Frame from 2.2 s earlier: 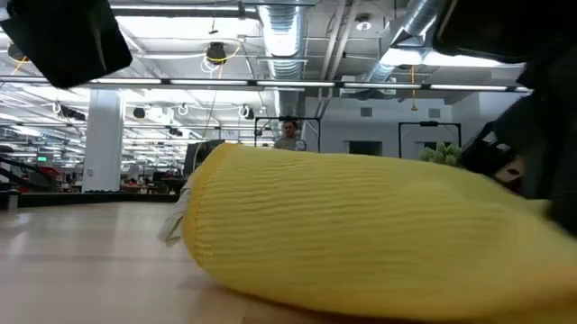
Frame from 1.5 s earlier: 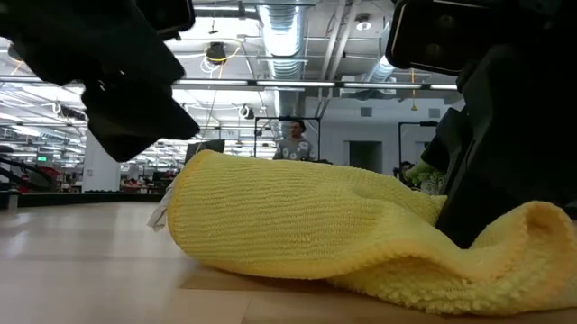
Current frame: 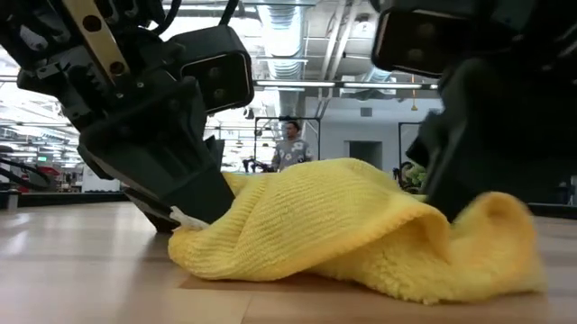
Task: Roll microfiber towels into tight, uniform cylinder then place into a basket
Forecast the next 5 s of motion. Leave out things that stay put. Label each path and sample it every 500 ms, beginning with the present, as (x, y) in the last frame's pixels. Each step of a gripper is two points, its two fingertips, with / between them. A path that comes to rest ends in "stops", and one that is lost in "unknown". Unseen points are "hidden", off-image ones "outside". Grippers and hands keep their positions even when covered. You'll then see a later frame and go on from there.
yellow microfiber towel: (359, 232) (334, 178) (316, 148) (301, 143) (288, 149) (281, 163) (280, 175) (284, 179) stops
robot's left gripper: (251, 249)/(250, 246) (264, 174)/(264, 173) (276, 140)/(276, 140) (276, 132)/(276, 132) (265, 139)/(266, 138) (251, 166)/(251, 166) (248, 172)/(249, 172) (245, 174)/(247, 174) (248, 165)/(250, 165) (249, 140)/(251, 139) (261, 156)/(263, 156)
robot's right gripper: (412, 274)/(410, 274) (385, 199)/(384, 199) (352, 162)/(351, 161) (318, 131)/(318, 131) (306, 141)/(307, 141) (299, 168)/(299, 167) (306, 174)/(307, 174) (309, 180)/(310, 175) (316, 174)/(316, 169) (335, 167)/(334, 164) (315, 152)/(315, 151)

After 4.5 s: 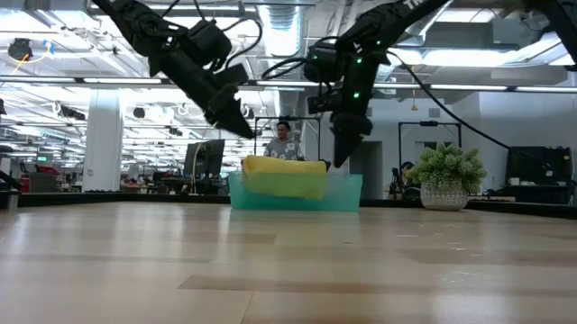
robot's left gripper: (249, 140)/(251, 139) (261, 156)/(263, 156) (257, 165)/(258, 165) (252, 172)/(252, 172) (253, 166)/(253, 166) (236, 126)/(236, 125) (198, 101)/(198, 101) (162, 85)/(162, 85) (140, 65)/(140, 65) (138, 46)/(138, 46) (139, 48)/(139, 48)
robot's right gripper: (335, 167)/(334, 164) (315, 152)/(315, 151) (303, 174)/(303, 174) (306, 181)/(306, 181) (307, 151)/(308, 151) (340, 143)/(340, 143) (360, 115)/(359, 115) (388, 115)/(388, 115) (402, 111)/(402, 112) (417, 101)/(417, 102) (437, 114)/(436, 115)

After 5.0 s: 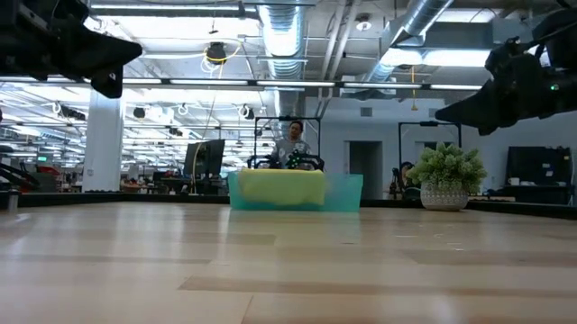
robot's left gripper: (139, 48)/(139, 48) (139, 64)/(139, 64) stops
robot's right gripper: (437, 114)/(436, 115) (441, 107)/(440, 108) stops

